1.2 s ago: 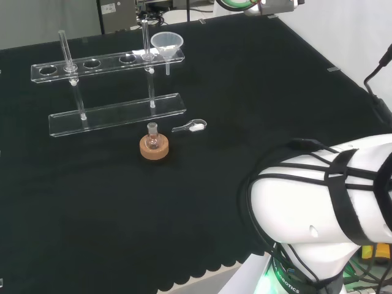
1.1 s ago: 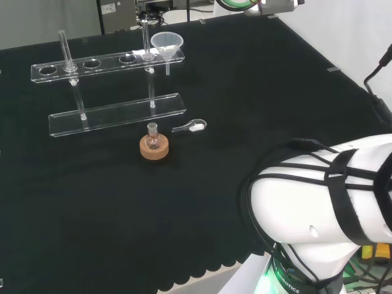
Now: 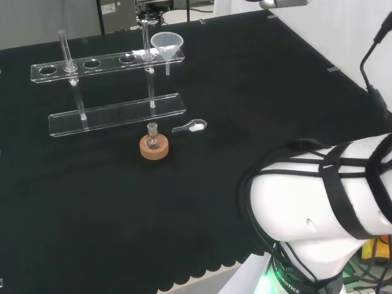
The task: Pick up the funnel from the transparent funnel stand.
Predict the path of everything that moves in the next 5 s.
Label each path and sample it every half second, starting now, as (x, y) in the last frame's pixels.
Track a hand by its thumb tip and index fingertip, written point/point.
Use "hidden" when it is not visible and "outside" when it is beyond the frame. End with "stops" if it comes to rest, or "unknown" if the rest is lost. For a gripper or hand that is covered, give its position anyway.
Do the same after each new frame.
white robot hand: outside outside outside (178, 15)/(180, 0) (171, 28)/(171, 0) (167, 37)/(166, 1) (165, 44)/(163, 2) (163, 49)/(161, 4) (161, 52)/(161, 7) (159, 54)/(160, 11) (159, 57)/(159, 14)

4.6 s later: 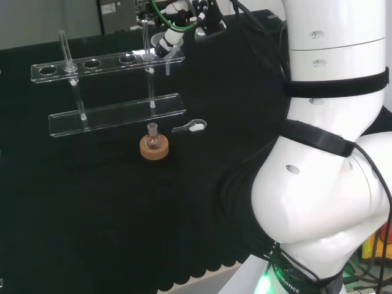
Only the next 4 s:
translucent plastic funnel: (167, 48) (167, 48) (167, 48) (167, 48) (167, 48) (168, 49) (168, 44) (169, 36) (170, 29)
white robot hand: (159, 55)/(159, 12) (159, 58)/(159, 15) (159, 60)/(159, 18) (161, 60)/(160, 22) (164, 60)/(161, 25) (168, 59)/(164, 30) (171, 55)/(167, 28) (172, 46)/(169, 21) (173, 40)/(170, 15)

